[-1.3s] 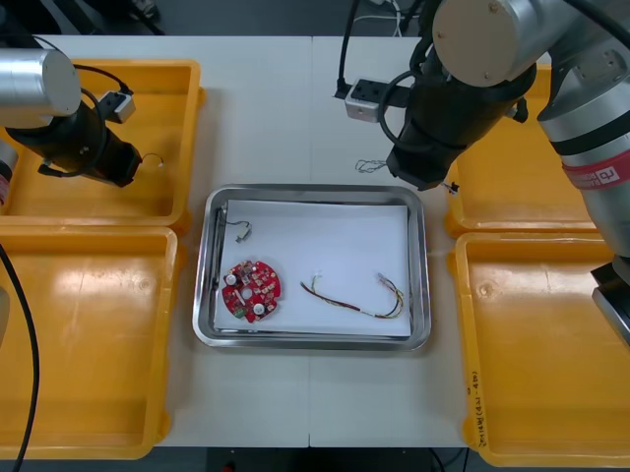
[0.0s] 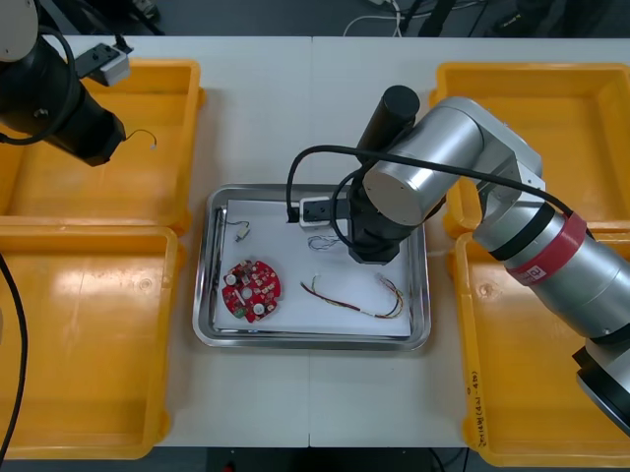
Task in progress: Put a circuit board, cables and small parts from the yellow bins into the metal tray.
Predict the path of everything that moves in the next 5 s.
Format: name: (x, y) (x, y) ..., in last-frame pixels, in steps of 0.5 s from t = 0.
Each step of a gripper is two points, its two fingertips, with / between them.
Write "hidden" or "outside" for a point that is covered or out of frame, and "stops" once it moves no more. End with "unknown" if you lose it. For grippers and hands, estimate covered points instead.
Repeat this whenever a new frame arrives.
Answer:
small silver part with thin wire: (126, 143) (144, 139) (165, 141) (180, 149) (210, 168) (231, 185) (251, 202) (268, 215) stops
robot's left gripper: (108, 153)/(101, 150) (124, 157)/(117, 154) (152, 158)/(145, 156) (160, 164)/(153, 162) (193, 184)/(186, 181) (235, 206)/(228, 204) (250, 216)/(243, 214) (260, 224)/(253, 223) (271, 230)/(242, 225) (266, 237)/(236, 232) (228, 211)/(195, 212)
robot's right gripper: (356, 236)/(356, 236) (360, 237)/(360, 224) (363, 245)/(362, 216) (395, 248)/(395, 219) (425, 182)/(434, 153) (509, 142)/(525, 114) (573, 142)/(601, 123) (594, 173)/(628, 168) (607, 217)/outside (612, 245)/outside (604, 259)/outside

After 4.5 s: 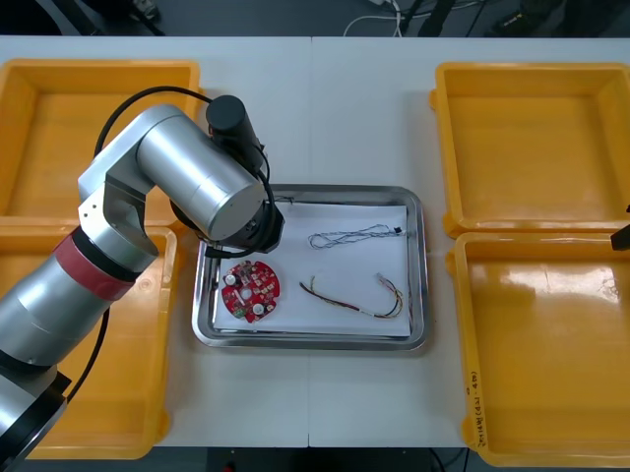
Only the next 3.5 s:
robot's left gripper: (266, 237)/(236, 232) (228, 211)/(195, 212) (176, 175)/(143, 173) (120, 167)/(86, 166) (69, 207)/(33, 200) (34, 239)/outside (20, 257)/outside (29, 266)/outside
robot's right gripper: (612, 245)/outside (604, 259)/outside stops

